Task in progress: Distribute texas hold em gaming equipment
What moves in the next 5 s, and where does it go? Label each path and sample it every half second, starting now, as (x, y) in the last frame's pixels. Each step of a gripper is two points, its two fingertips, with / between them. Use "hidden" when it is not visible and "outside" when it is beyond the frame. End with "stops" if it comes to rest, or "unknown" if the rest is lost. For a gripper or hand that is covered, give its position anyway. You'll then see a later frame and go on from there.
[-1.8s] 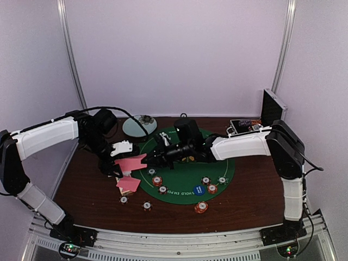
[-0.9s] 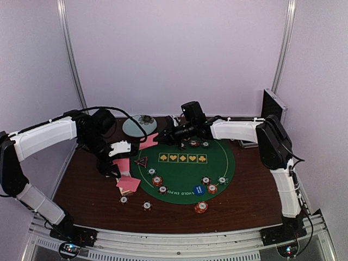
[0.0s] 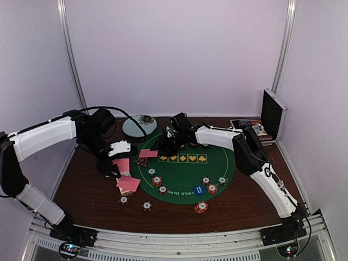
deck of red-backed cards: (122, 166) (121, 165) (121, 164) (122, 161) stops
red-backed playing card: (122, 165) (121, 164) (121, 162) (122, 159) (123, 157) (123, 157) (123, 157) (126, 157) (129, 157) (136, 154) (157, 143)
robot's left gripper: (120, 164)/(119, 177) (119, 163)/(119, 176) (120, 160)/(120, 174) (121, 157)/(121, 170) stops
robot's right gripper: (152, 149)/(158, 154) (152, 135)/(167, 143) (153, 148)/(167, 157) (137, 151)/(148, 161) (130, 152)/(139, 162) (123, 155)/(132, 165) (118, 156)/(125, 165) (124, 156)/(129, 163) (131, 154)/(135, 159) (136, 154)/(137, 155) (151, 148)/(151, 148)

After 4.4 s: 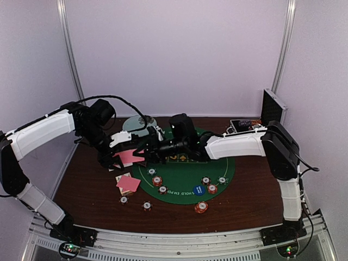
red-backed playing card: (132, 156) (153, 145) (174, 134) (185, 130) (187, 131) (188, 136) (188, 136) (188, 136) hidden (188, 136) (188, 136)
robot's right gripper: (134, 154)/(136, 156) (145, 151)/(146, 151) (180, 131)/(180, 132) (187, 130)/(188, 130) (188, 127)/(190, 129) (191, 129)/(200, 135) (189, 116)/(202, 124) (155, 152)/(167, 163) (133, 155)/(142, 165) (125, 153)/(133, 164) (117, 156)/(125, 166)

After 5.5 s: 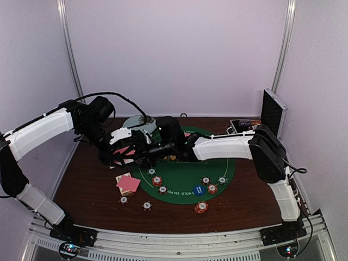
red-backed playing card: (125, 153) (130, 153) (137, 152) (141, 152) (147, 147) (171, 157) (192, 177) (196, 182) (197, 184) stops
robot's right gripper: (122, 156)/(128, 163) (130, 155)/(135, 160) (137, 154)/(139, 157) (141, 153)/(144, 156) (148, 148)/(149, 149) (174, 158)/(174, 158) (196, 181)/(196, 181) (199, 180)/(204, 183) (200, 166)/(213, 170) (154, 158)/(168, 166) (130, 156)/(142, 167)

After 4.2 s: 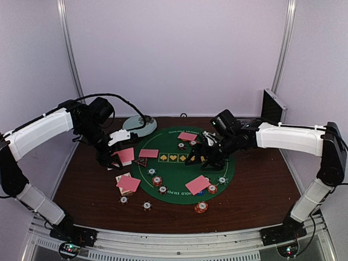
red-backed playing card: (125, 156) (125, 156) (125, 156) (125, 156) (127, 156) (129, 156) (136, 151) (149, 140) (150, 146) (148, 151) (150, 152)
robot's right gripper: (185, 164)/(200, 170) (139, 155)/(151, 165) (127, 155)/(138, 166) (123, 156)/(132, 166) (126, 156)/(131, 162) (131, 155)/(133, 158) (137, 154)/(138, 154) (154, 143)/(154, 143) (151, 145)/(151, 145) (150, 149)/(151, 149) (151, 148)/(160, 153)

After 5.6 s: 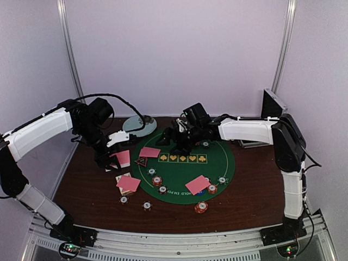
red-backed playing card: (121, 159) (121, 156) (121, 156) (121, 156) (122, 156) (125, 155) (129, 154) (130, 154) (134, 152) (149, 142) (183, 125)
robot's right gripper: (156, 145)/(169, 153) (136, 151)/(148, 161) (128, 154)/(138, 163) (120, 154)/(130, 163) (116, 155)/(124, 163) (123, 154)/(128, 160) (128, 152)/(131, 156) (131, 152)/(134, 155) (139, 151)/(139, 151) (153, 139)/(153, 139) (189, 124)/(189, 124)

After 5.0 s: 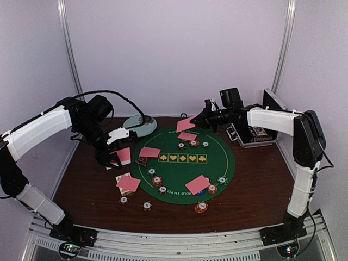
red-backed playing card: (186, 124) (188, 139) (186, 132) (185, 135) hidden (184, 136) (184, 136) (184, 136) (184, 136) hidden hidden
red-backed playing card: (121, 156) (121, 157) (121, 157) (121, 157) (121, 157) (121, 156) (121, 155) (121, 154) (125, 154) (130, 154) (133, 154)
robot's right gripper: (190, 123)/(190, 123) (193, 138)/(193, 138) (192, 128)/(194, 130) (196, 129)/(204, 135) (170, 139)/(184, 147) (134, 154)/(147, 161) (124, 151)/(135, 160) (118, 156)/(128, 165) (123, 154)/(130, 162) (131, 154)/(134, 158) (138, 156)/(138, 157)

